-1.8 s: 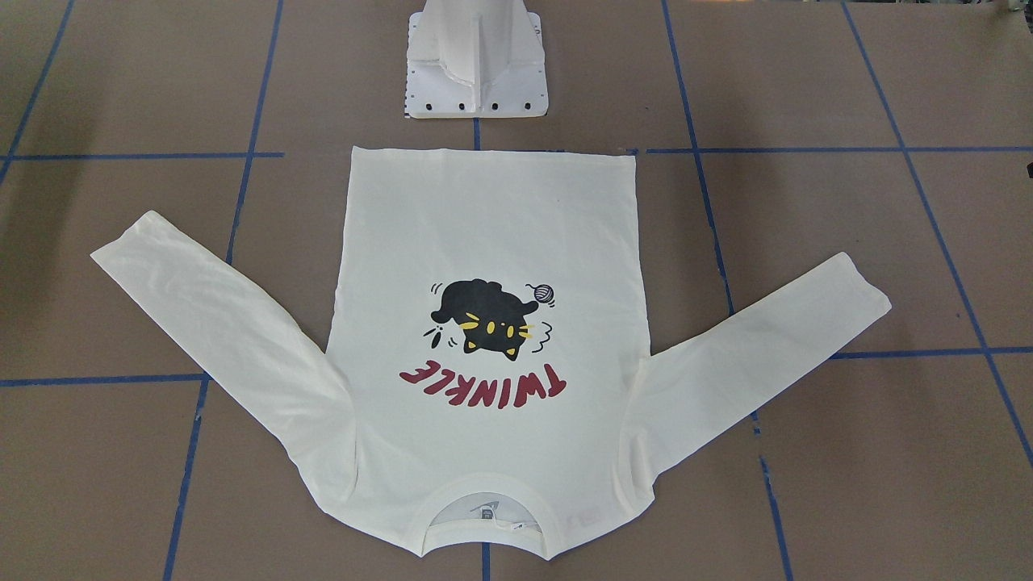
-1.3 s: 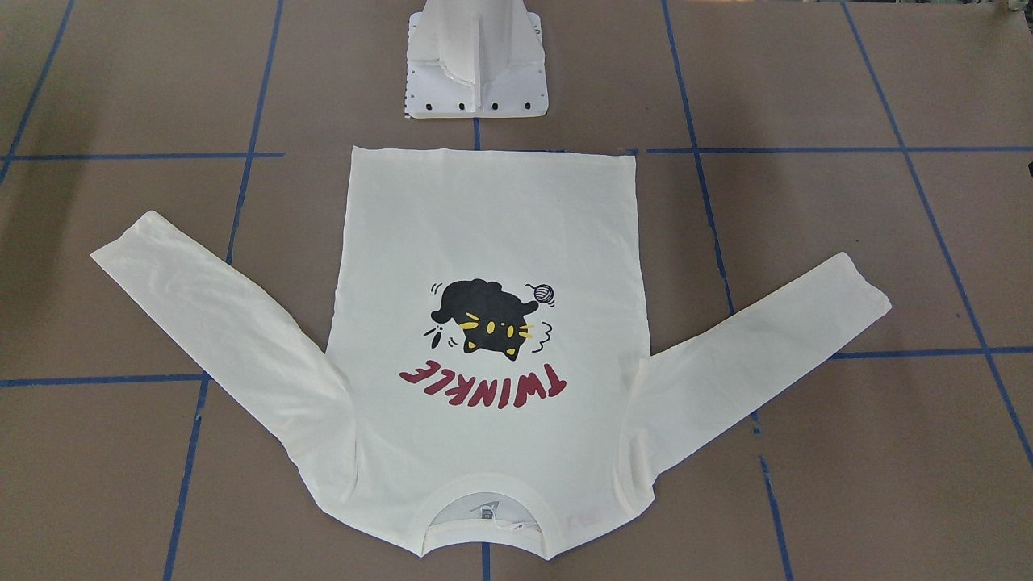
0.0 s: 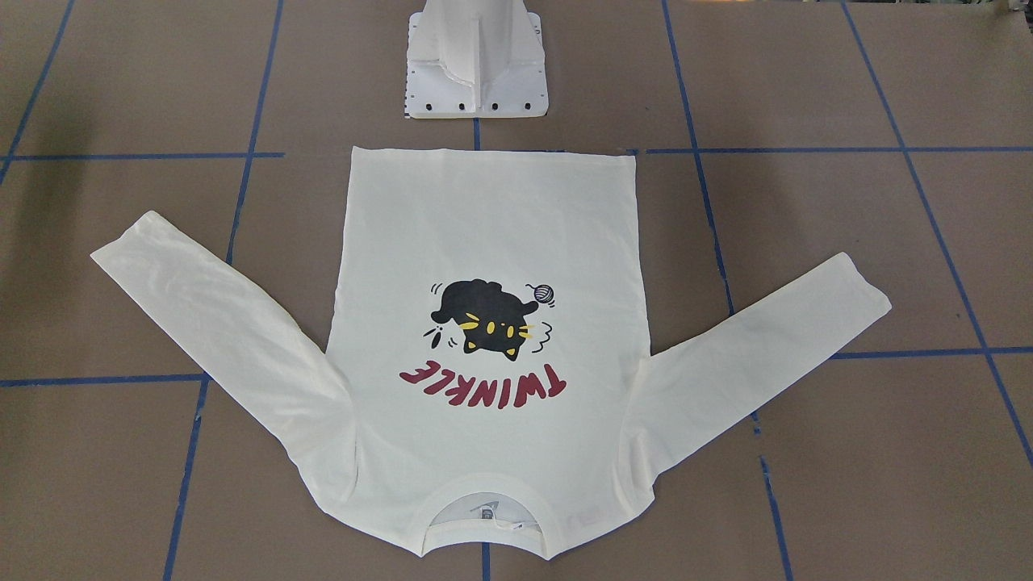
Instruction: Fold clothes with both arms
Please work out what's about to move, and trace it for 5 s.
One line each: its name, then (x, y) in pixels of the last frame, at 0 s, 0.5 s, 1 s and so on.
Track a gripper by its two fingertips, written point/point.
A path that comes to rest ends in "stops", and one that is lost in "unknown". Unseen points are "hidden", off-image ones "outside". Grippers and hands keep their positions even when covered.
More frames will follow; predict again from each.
white long-sleeve shirt with cat print: (487, 344) (487, 344) (487, 344) (487, 344) (487, 344) (487, 344) (491, 345) (495, 346) (500, 347) (505, 349) (510, 350)
robot's right gripper: outside (80, 224)/(26, 241) (107, 234)/(69, 243) (112, 249)/(77, 256) (119, 253)/(89, 259) (113, 257)/(112, 257) (130, 248)/(129, 248) (179, 270)/(178, 271) (277, 281)/(275, 281) (453, 319)/(452, 319) (575, 362)/(574, 362)

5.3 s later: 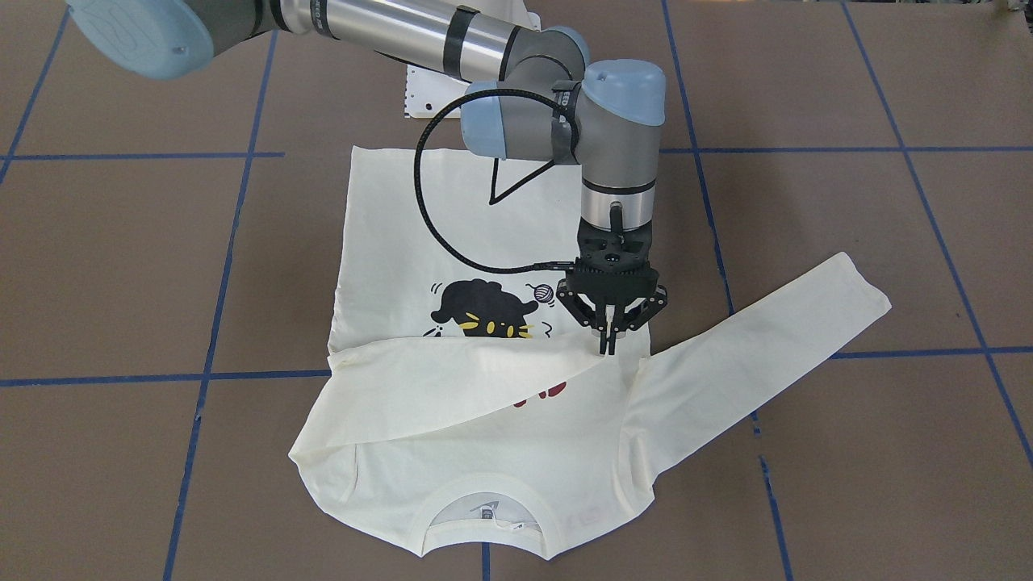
robot's left gripper: outside outside outside/(1030, 253) (959, 281)/(895, 249) (912, 260)/(854, 238) (882, 251)/(829, 232) (855, 259)/(816, 244) (850, 260)/(816, 246) (840, 258)/(827, 253) (856, 269)/(856, 269) (874, 287)/(871, 286)
robot's right gripper: (608, 353)/(605, 352) (659, 350)/(607, 345) (605, 368)/(525, 364) (347, 384)/(261, 398) (71, 328)/outside outside outside stops

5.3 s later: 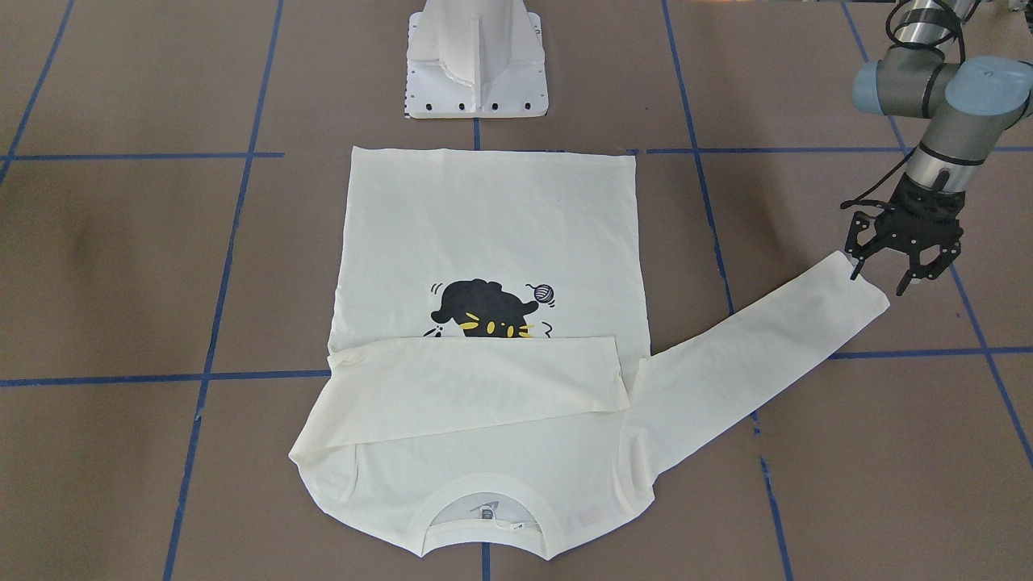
robot's left gripper: (895, 294)/(855, 280) (904, 293)/(850, 274) (887, 288)/(836, 268) (876, 283)/(825, 261) (871, 280)/(823, 260) (865, 279)/(823, 260) (850, 276)/(832, 268) (844, 274)/(842, 273) (857, 314)/(855, 314) (788, 378)/(786, 377) (589, 369)/(586, 369)

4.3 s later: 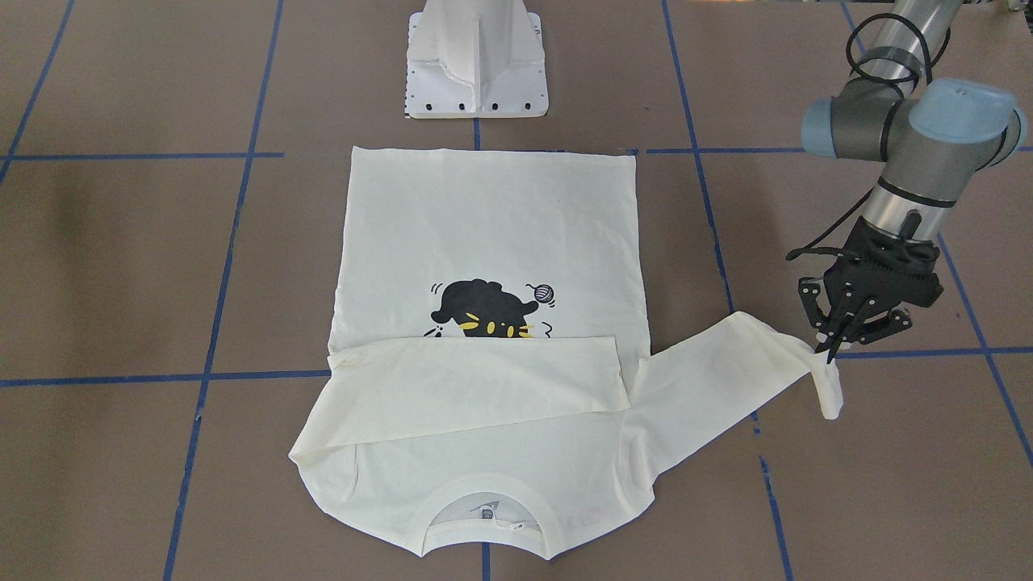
robot's left gripper: (823, 358)/(821, 358) (674, 384)/(671, 384) (466, 346)/(463, 346) (399, 333)/(396, 333) (378, 312)/(324, 300) (485, 325)/(420, 300) (688, 352)/(618, 319) (877, 375)/(797, 336) (892, 373)/(812, 333) stops
robot's right gripper: outside outside outside outside outside outside (160, 283)/(76, 318) (350, 299)/(279, 320) (414, 329)/(356, 345) (413, 345)/(364, 361) (412, 343)/(366, 359)

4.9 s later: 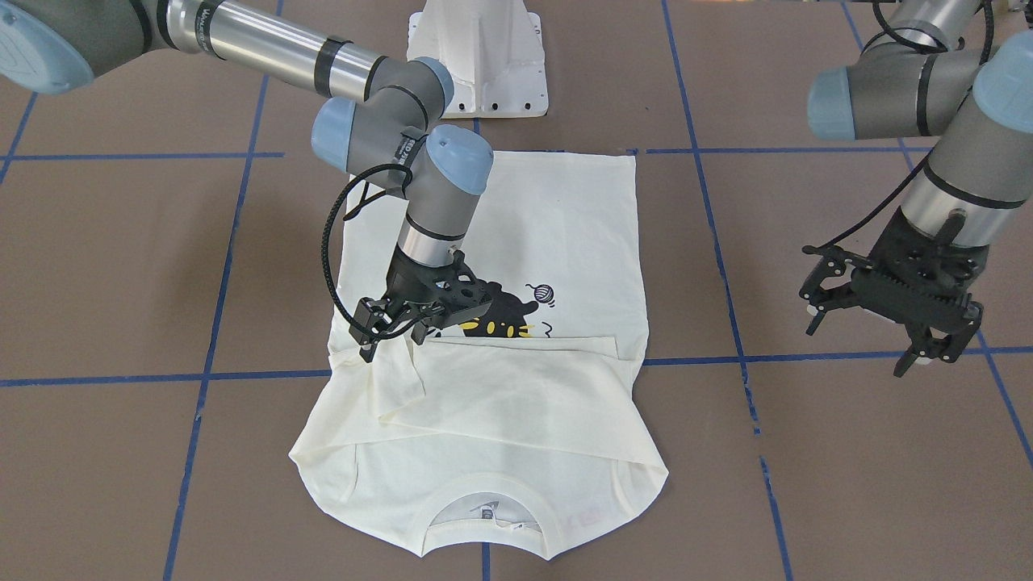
robot's left gripper: (893, 370)/(814, 332) (892, 369)/(812, 331) (889, 359)/(808, 323) (888, 347)/(807, 312) (828, 299)/(753, 274) (733, 224)/(674, 207) (674, 179)/(626, 171) (637, 160)/(606, 161) (637, 161)/(608, 163) (639, 165)/(612, 167) (625, 167)/(623, 167)
robot's right gripper: (414, 343)/(367, 359) (402, 348)/(358, 365) (333, 378)/(283, 399) (298, 382)/(234, 409) (326, 302)/(256, 321) (342, 195)/(282, 202) (375, 131)/(329, 129) (381, 125)/(340, 122) stops

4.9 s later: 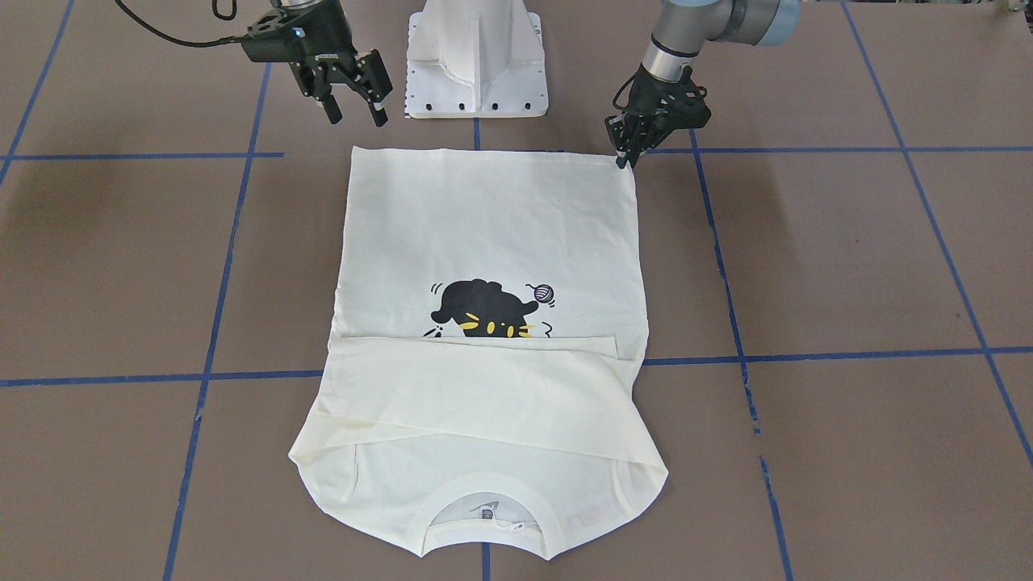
white long-sleeve shirt with cat print: (487, 350) (487, 350) (486, 350) (486, 350) (486, 350) (486, 350) (484, 347) (485, 281) (486, 204) (489, 241) (492, 272)
robot's left gripper: (630, 167)/(619, 168) (624, 167)/(621, 167) (617, 161)/(615, 162) (614, 159)/(612, 159) (614, 159)/(612, 159) (614, 159)/(612, 159) (610, 151)/(608, 151) (605, 50)/(602, 50) outside (629, 105)/(626, 105) (667, 203)/(663, 203)
robot's right gripper: (382, 125)/(340, 123) (382, 127)/(340, 124) (387, 141)/(354, 136) (372, 161)/(345, 153) (366, 161)/(340, 153) (364, 160)/(352, 157) (357, 153)/(356, 153) (331, 69)/(330, 69) (311, 31)/(309, 31) (326, 123)/(325, 123) (314, 238)/(312, 238)

